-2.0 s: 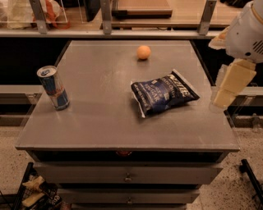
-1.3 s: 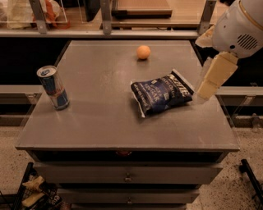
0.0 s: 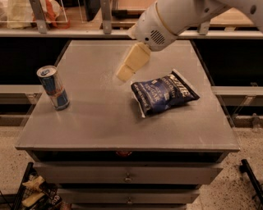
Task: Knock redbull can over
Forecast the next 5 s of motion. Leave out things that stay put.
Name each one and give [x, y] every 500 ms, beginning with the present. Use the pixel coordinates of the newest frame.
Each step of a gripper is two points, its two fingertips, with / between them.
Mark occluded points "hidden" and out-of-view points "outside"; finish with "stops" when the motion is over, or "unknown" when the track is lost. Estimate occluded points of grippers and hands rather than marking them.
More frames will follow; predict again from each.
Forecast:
blue and silver Red Bull can: [54, 87] [54, 87] [54, 87] [54, 87] [54, 87] [54, 87] [54, 87] [54, 87] [54, 88] [55, 88] [61, 87]
robot gripper: [117, 82]/[129, 33] [116, 82]/[127, 33] [103, 87]/[114, 39] [87, 94]/[98, 47] [75, 98]/[89, 54] [64, 100]/[80, 58] [56, 103]/[71, 63] [47, 105]/[61, 67] [44, 100]/[55, 73] [45, 95]/[55, 78] [52, 95]/[60, 78]

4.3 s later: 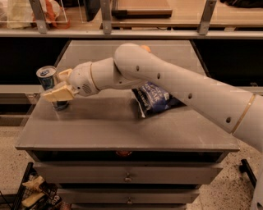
blue and silver Red Bull can: [53, 88] [59, 87] [73, 84] [81, 81] [81, 81] [74, 86] [68, 94] [65, 99] [63, 101] [60, 104] [56, 112]
robot gripper: [43, 96]/[53, 79] [50, 95]/[58, 78] [65, 94]/[72, 75] [77, 92]/[78, 72] [83, 94]/[76, 74] [80, 97]/[67, 79] [77, 103]/[60, 87] [75, 109]/[57, 94] [73, 111]/[55, 96] [75, 113]/[49, 98] [83, 114]/[35, 98]

